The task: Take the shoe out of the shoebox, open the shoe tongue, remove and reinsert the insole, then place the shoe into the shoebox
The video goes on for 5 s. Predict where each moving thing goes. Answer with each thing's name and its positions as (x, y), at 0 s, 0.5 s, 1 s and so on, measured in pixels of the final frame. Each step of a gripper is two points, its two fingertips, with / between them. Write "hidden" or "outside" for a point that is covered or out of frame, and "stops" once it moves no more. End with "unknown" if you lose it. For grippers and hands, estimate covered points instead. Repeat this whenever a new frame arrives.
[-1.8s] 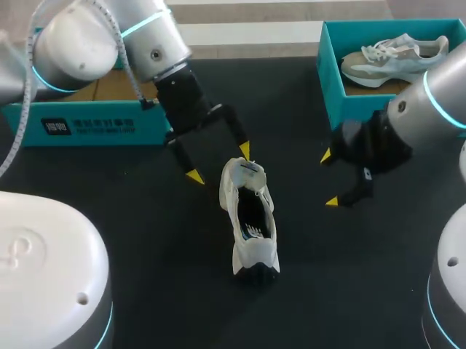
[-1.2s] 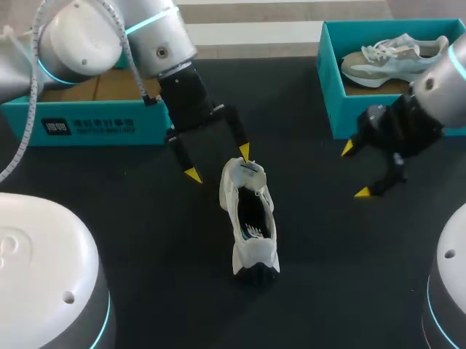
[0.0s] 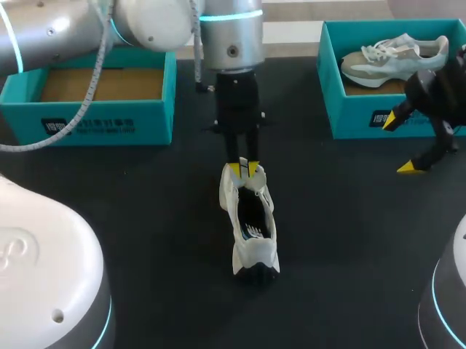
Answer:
robot's left gripper: (249, 179)/(241, 180) (256, 207)/(255, 207) (254, 226)/(253, 226) (250, 239)/(249, 239) (246, 233)/(245, 233) (245, 247)/(244, 247) (250, 246)/(250, 246) (255, 251)/(254, 251) (259, 218)/(258, 218) (259, 209)/(243, 211) (271, 209)/(231, 213)

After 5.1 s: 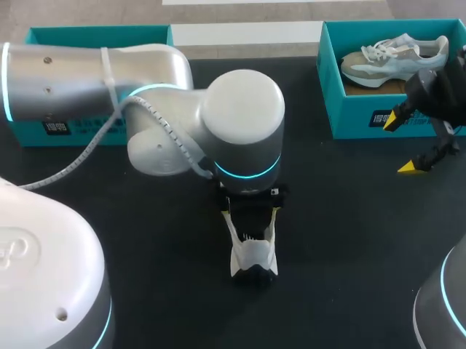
robot's left gripper: (270, 209)/(230, 213) (268, 209)/(229, 211) (267, 208)/(227, 209) (270, 207)/(230, 208) (269, 180)/(228, 182) (260, 167)/(234, 168) (256, 180)/(240, 181) (255, 200)/(238, 201) (255, 202)/(240, 202) (252, 212)/(238, 214) (254, 193)/(223, 210)

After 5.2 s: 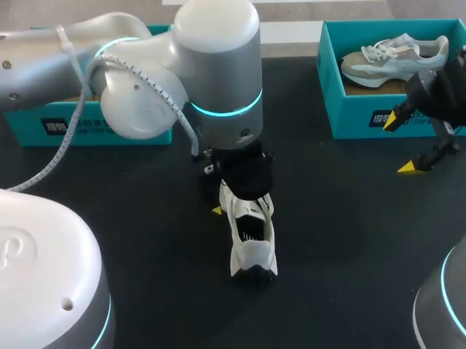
white sneaker with dark N logo: (249, 220) (249, 220) (249, 220) (249, 220) (249, 220) (249, 220) (249, 220) (243, 207) (230, 180) (207, 137) (182, 115)
robot's left gripper: (257, 192)/(220, 212) (251, 198)/(222, 229) (241, 201)/(231, 243) (247, 216)/(241, 260) (249, 235)/(250, 278) (252, 243)/(255, 280) (256, 263)/(257, 283) (253, 269)/(253, 276) (221, 229)/(219, 236) (198, 185)/(195, 192) (161, 159)/(157, 164)

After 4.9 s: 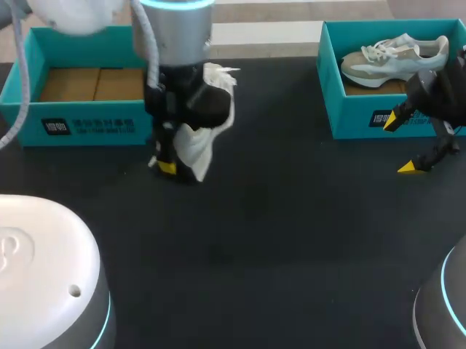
white sneaker with dark N logo: (192, 121) (141, 89) (87, 61) (65, 50) (58, 40) (25, 22) (23, 32) (30, 40) (44, 46) (58, 53) (73, 61)
robot's left gripper: (173, 167)/(169, 173) (111, 127)/(106, 132) (52, 96)/(46, 101) (29, 83)/(23, 87) (22, 75)/(17, 79) (6, 55)/(1, 60) (6, 69)/(3, 74) (10, 73)/(7, 77) (9, 72)/(3, 76) (6, 70)/outside (11, 65)/(3, 64)

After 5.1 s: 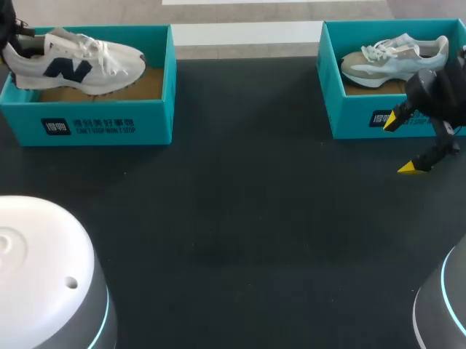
white sneaker with dark N logo: (76, 63) (79, 62) (82, 61) (93, 79) (98, 93) (96, 99) stops
robot's left gripper: (13, 65)/(5, 64) (11, 64)/(3, 63) (24, 64)/(17, 64) (43, 87)/(36, 87) (48, 106)/(40, 106) (43, 115)/(36, 115) (51, 114)/(26, 113) (51, 98)/(15, 98) (33, 78)/outside (25, 75)/outside (26, 76)/outside
robot's right gripper: (401, 174)/(387, 136) (401, 174)/(387, 136) (401, 174)/(387, 136) (401, 174)/(387, 136) (401, 174)/(387, 136) (401, 174)/(387, 136) (401, 174)/(387, 136) (401, 174)/(387, 136) (401, 174)/(387, 136) (403, 160)/(397, 124) (407, 103)/(423, 72)

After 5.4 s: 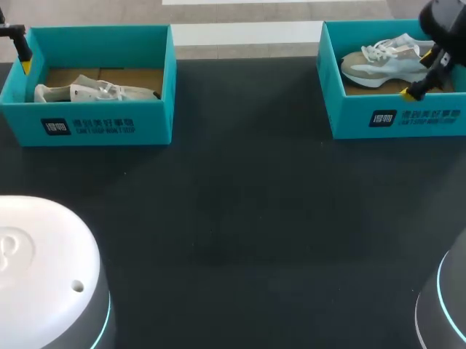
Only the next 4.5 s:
robot's right gripper: (403, 101)/(421, 71) (416, 60)/(451, 40) (422, 39)/(465, 31) (420, 37)/(464, 30) (435, 26)/outside (430, 23)/outside (427, 35)/(465, 31) (435, 36)/outside (434, 48)/outside (430, 46)/(464, 44)

